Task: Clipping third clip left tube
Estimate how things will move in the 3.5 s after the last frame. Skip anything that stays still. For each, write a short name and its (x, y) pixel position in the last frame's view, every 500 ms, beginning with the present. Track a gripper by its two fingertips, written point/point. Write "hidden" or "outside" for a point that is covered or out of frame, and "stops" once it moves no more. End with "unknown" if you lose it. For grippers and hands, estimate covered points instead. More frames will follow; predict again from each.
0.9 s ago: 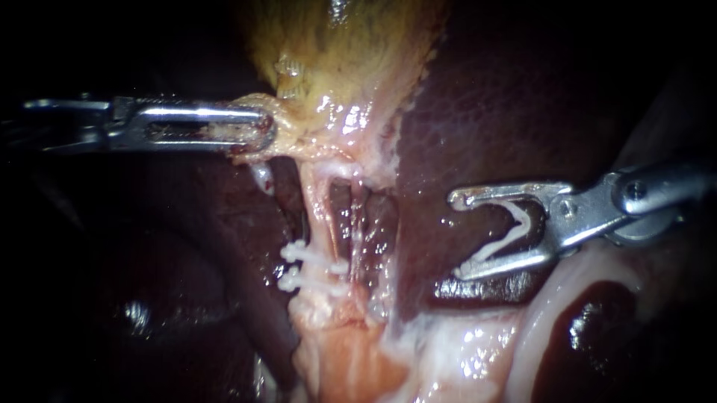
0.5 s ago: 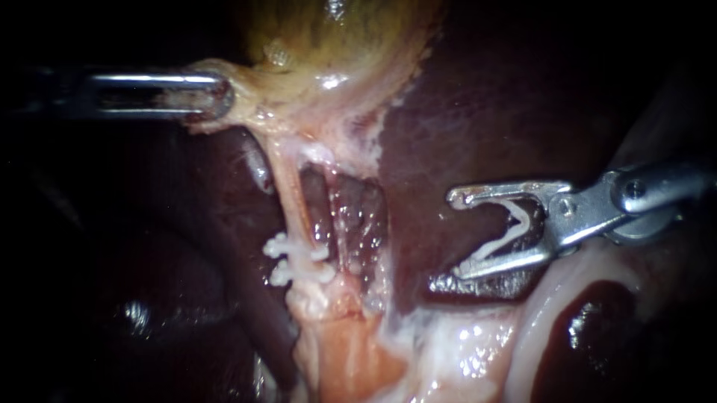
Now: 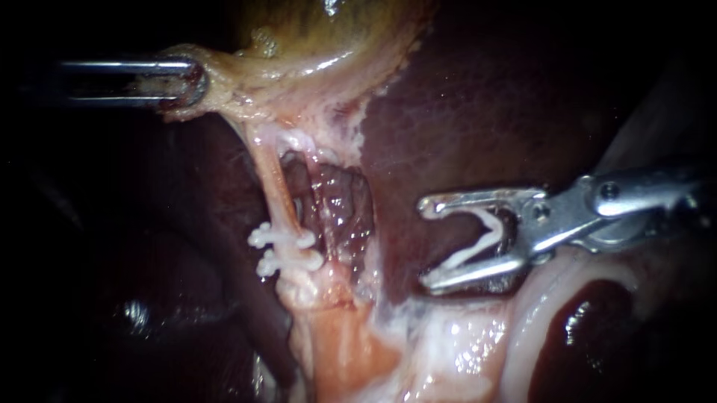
white surgical clip: (472, 241) (386, 221) (322, 207) (290, 202) (268, 193) (266, 181) stops
right gripper: (419, 207)/(425, 283) (343, 191)/(336, 258) (283, 180)/(269, 241) (247, 177)/(234, 235) (224, 167)/(210, 224) (220, 155)/(204, 213) (217, 152)/(202, 207) (216, 159)/(204, 208)

